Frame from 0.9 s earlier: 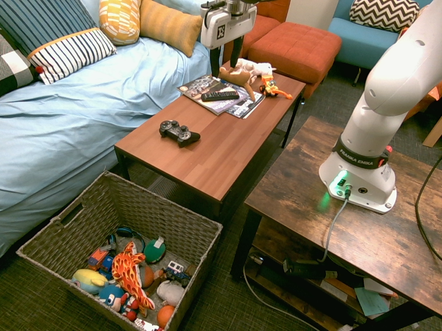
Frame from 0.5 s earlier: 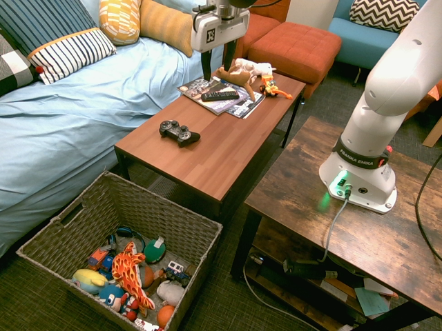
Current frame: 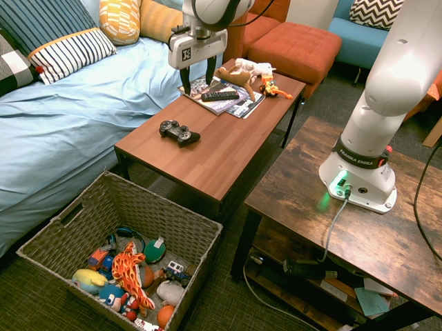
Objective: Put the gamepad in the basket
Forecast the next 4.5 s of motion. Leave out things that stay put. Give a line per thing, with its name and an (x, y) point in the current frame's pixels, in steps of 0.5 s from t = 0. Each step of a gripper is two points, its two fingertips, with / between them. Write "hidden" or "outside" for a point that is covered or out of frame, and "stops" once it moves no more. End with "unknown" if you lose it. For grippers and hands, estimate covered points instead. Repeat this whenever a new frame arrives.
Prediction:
black gamepad: (180, 133) (180, 133) (180, 133) (180, 133) (180, 133) (179, 133) (163, 122) (150, 135) (136, 188) (126, 233)
robot gripper: (188, 94)/(208, 85) (179, 116)/(198, 105) (170, 129)/(188, 117) (170, 137)/(187, 126) (170, 141)/(187, 131) (171, 140)/(184, 132) (155, 130)/(167, 120) (141, 144)/(154, 133) (127, 197)/(139, 185) (116, 241)/(128, 230)

